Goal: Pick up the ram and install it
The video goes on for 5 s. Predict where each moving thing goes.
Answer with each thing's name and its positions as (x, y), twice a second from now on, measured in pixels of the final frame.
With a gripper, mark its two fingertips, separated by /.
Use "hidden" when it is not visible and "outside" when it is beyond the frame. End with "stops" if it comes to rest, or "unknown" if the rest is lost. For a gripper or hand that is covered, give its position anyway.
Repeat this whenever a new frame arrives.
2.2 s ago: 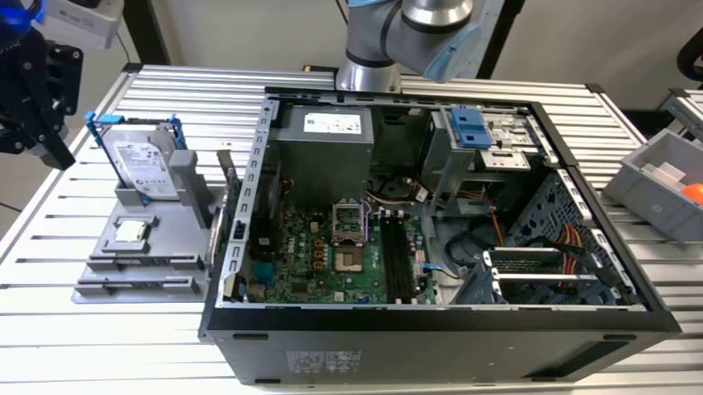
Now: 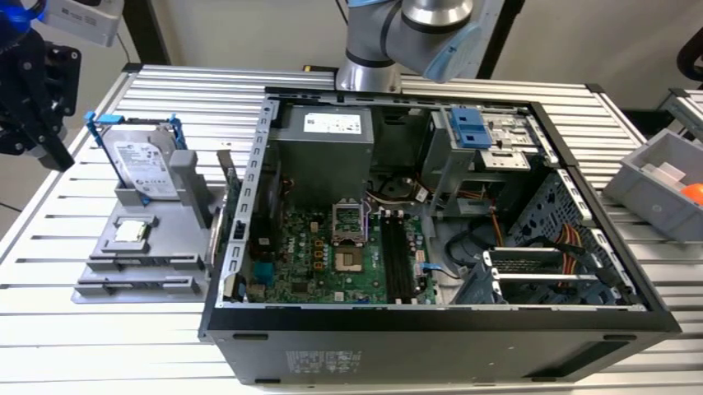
gripper: (62, 167)/(62, 167) (61, 167)/(61, 167) (61, 168)/(61, 168) (61, 169)/(61, 169) (60, 170)/(60, 170) (60, 171)/(60, 171) (60, 172)/(60, 172) (59, 172)/(59, 172) (59, 173)/(59, 173) (86, 136)/(12, 196) (86, 137)/(11, 197)

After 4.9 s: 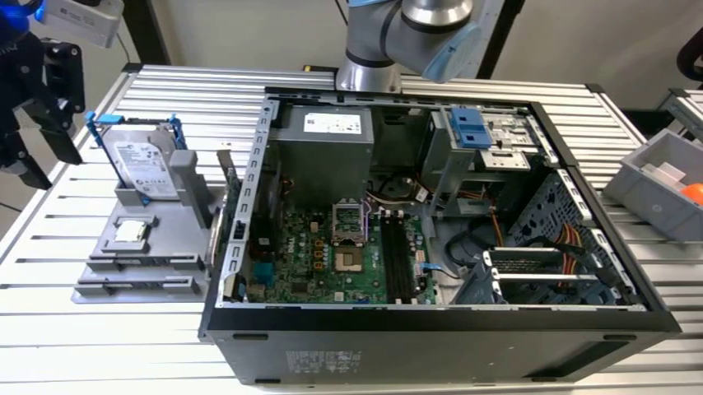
gripper: (86, 137)/(11, 197) (86, 137)/(14, 198) (93, 137)/(28, 200) (97, 136)/(36, 200) (100, 129)/(46, 194) (100, 131)/(50, 197) (100, 134)/(53, 200) stops

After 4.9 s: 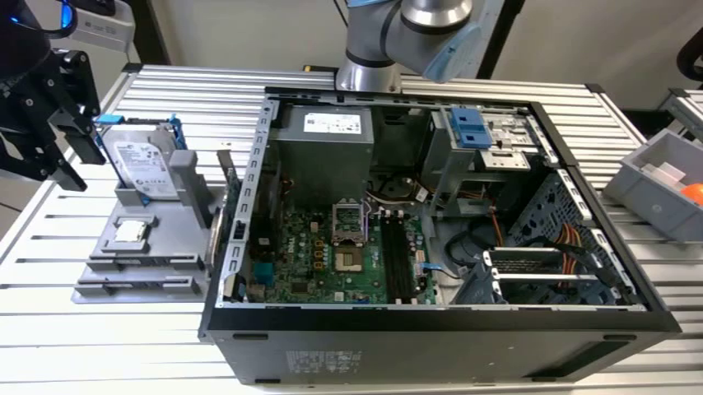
gripper: (102, 137)/(55, 203) (102, 137)/(56, 203) (103, 140)/(58, 205) (105, 146)/(64, 211) (107, 151)/(69, 216) (108, 154)/(71, 219) (108, 155)/(71, 219) (109, 157)/(73, 222) (112, 161)/(76, 226) (113, 166)/(78, 230) (115, 171)/(81, 235)

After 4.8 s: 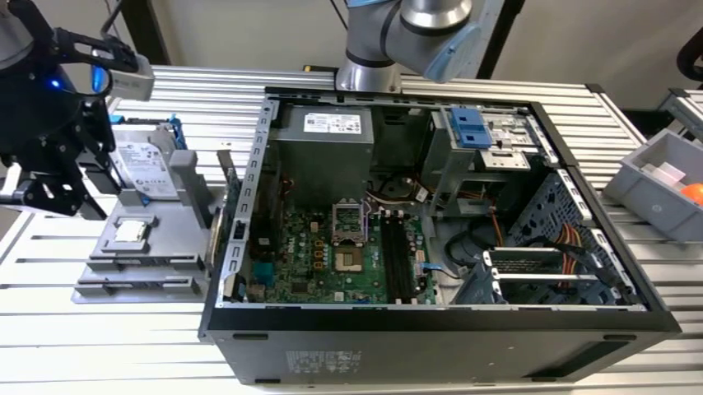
gripper: (115, 169)/(80, 233) (117, 174)/(83, 239) (119, 181)/(86, 245) (120, 189)/(88, 254) (121, 197)/(89, 263) (123, 203)/(92, 269) (126, 209)/(97, 274) (128, 213)/(99, 278) (129, 217)/(100, 281) (130, 219)/(102, 284) (132, 222)/(104, 286)

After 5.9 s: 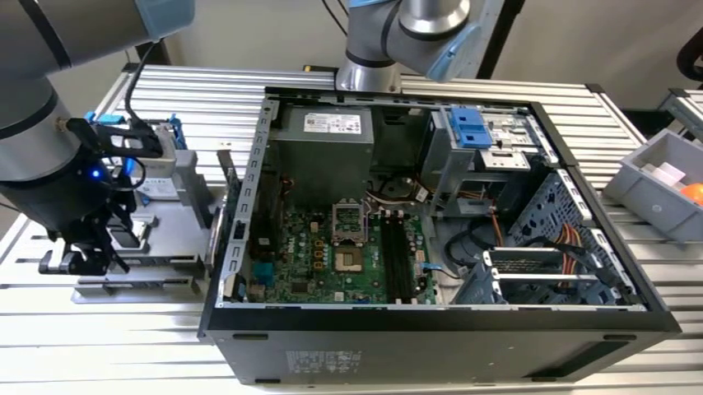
gripper: (133, 225)/(106, 289) (135, 228)/(108, 292) (136, 232)/(111, 295) (138, 235)/(113, 297) (139, 239)/(117, 300) (141, 242)/(120, 304) (140, 245)/(120, 306) stops

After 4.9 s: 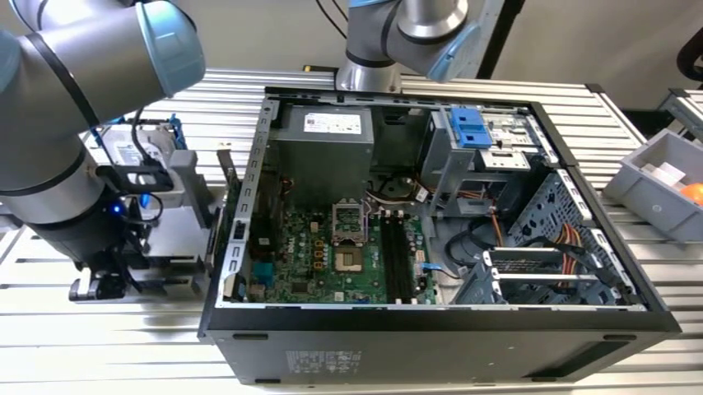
gripper: (140, 249)/(122, 310) (141, 249)/(122, 310) (141, 249)/(122, 310) (141, 249)/(122, 310) (136, 283)/(136, 283) stops

